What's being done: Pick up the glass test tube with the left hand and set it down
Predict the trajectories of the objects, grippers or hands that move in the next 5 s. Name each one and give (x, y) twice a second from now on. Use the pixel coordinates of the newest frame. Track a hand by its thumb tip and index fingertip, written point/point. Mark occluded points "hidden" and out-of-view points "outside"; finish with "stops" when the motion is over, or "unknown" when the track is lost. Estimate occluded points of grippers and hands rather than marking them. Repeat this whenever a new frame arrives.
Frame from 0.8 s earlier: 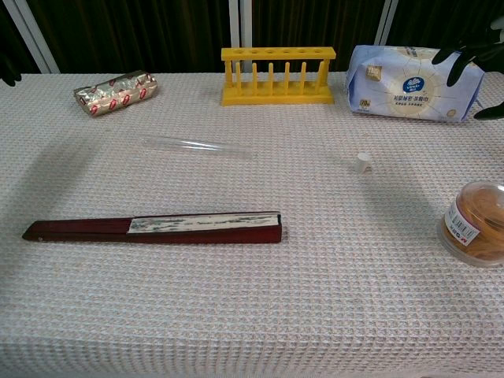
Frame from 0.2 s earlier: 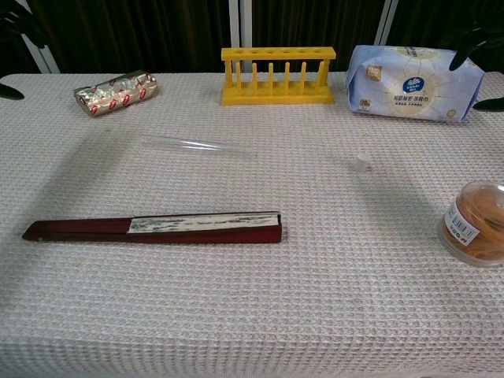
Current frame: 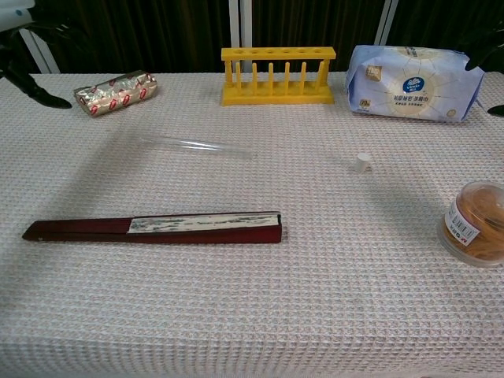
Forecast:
clear glass test tube: (198, 147) (198, 147) (198, 147) (198, 147) (198, 148) (191, 135) (169, 109) (157, 105) (154, 108) (151, 106) (149, 104)
left robot hand: (71, 106)/(88, 49) (179, 139)/(203, 94) (210, 158)/(225, 126) (210, 157)/(219, 139) (207, 154)/(212, 143) (201, 139)/(205, 129) (182, 113)/(185, 100) (168, 109)/(172, 95) (165, 112)/(169, 98) (162, 110)/(166, 96) (160, 108)/(164, 94)
right robot hand: (487, 111)/(467, 69) (502, 114)/(494, 75) (502, 117)/(498, 78) (502, 121)/(499, 82) (502, 123)/(499, 84) (502, 132)/(489, 92) (456, 143)/(434, 107) (394, 157)/(378, 129) (372, 163)/(361, 145) (364, 162)/(357, 152) (365, 160)/(360, 149)

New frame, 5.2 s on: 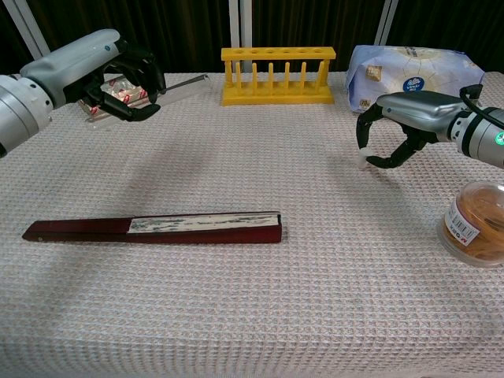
clear glass test tube: (149, 103) (174, 94) (217, 89) (222, 83) (225, 77) (229, 72) (225, 73) (220, 75) (216, 78) (182, 116) (182, 139)
small white stopper: (364, 158) (350, 57) (299, 13) (298, 16) (291, 16) (278, 13) (270, 13) (267, 17) (267, 24) (236, 92) (238, 136)
left robot hand: (160, 107)/(163, 93) (184, 97)/(186, 82) (224, 94)/(227, 78) (229, 87)/(231, 71) (232, 80)/(234, 64) (234, 75)/(237, 60) (232, 74)/(235, 59) (228, 75)/(231, 60) (225, 77)/(228, 62) (193, 120)/(197, 106) (192, 144)/(202, 119)
right robot hand: (366, 158)/(362, 147) (356, 57)/(352, 42) (306, 8)/(302, 0) (304, 12)/(301, 0) (297, 13)/(294, 0) (284, 9)/(282, 0) (276, 11)/(273, 0) (272, 19)/(270, 0) (281, 36)/(276, 0) (396, 28)/(391, 0) (445, 39)/(441, 0)

